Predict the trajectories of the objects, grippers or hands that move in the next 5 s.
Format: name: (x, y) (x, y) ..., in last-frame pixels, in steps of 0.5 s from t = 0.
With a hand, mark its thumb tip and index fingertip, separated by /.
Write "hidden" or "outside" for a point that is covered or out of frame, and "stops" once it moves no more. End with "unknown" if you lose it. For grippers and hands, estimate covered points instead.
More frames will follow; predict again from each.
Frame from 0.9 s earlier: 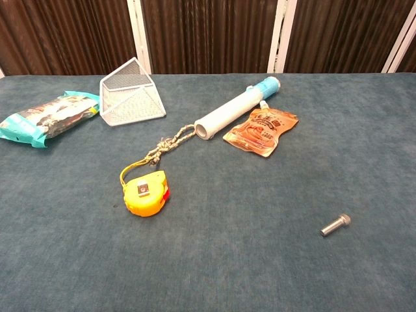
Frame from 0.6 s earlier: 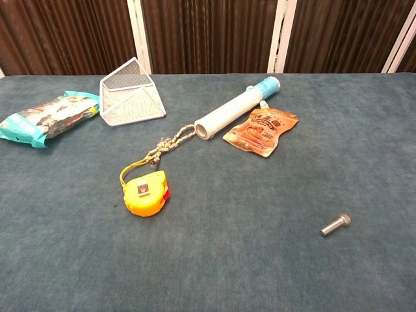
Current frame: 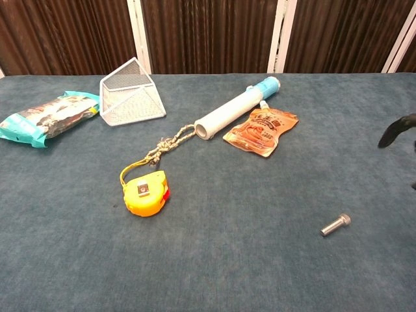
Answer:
silver metal bolt: (336, 224) (336, 224) (336, 224) (336, 224) (336, 224) (339, 226) (340, 226) (341, 220) (344, 211) (342, 207) (340, 207)
robot hand: (413, 186)/(381, 146) (365, 208)/(333, 179) (346, 231)/(317, 209) (342, 240)/(317, 223) (339, 242)/(318, 227) (334, 237)/(325, 231) (333, 236)/(326, 231) (336, 229)/(328, 223) (339, 216)/(332, 212) (339, 208)/(332, 204) (339, 206)/(332, 203)

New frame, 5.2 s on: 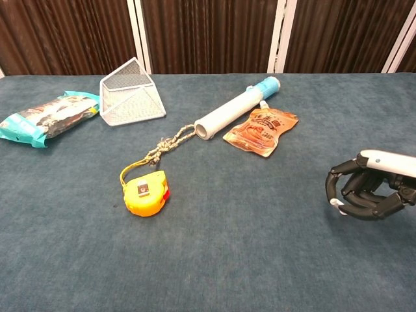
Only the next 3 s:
silver metal bolt: (339, 207) (340, 207) (339, 210) (341, 213) (343, 214) stops
robot hand: (339, 207)/(333, 203) (341, 207)/(334, 203) (343, 205)/(332, 202) (346, 206)/(335, 205) (352, 217)/(328, 201) (372, 232)/(327, 185) (392, 235)/(335, 172)

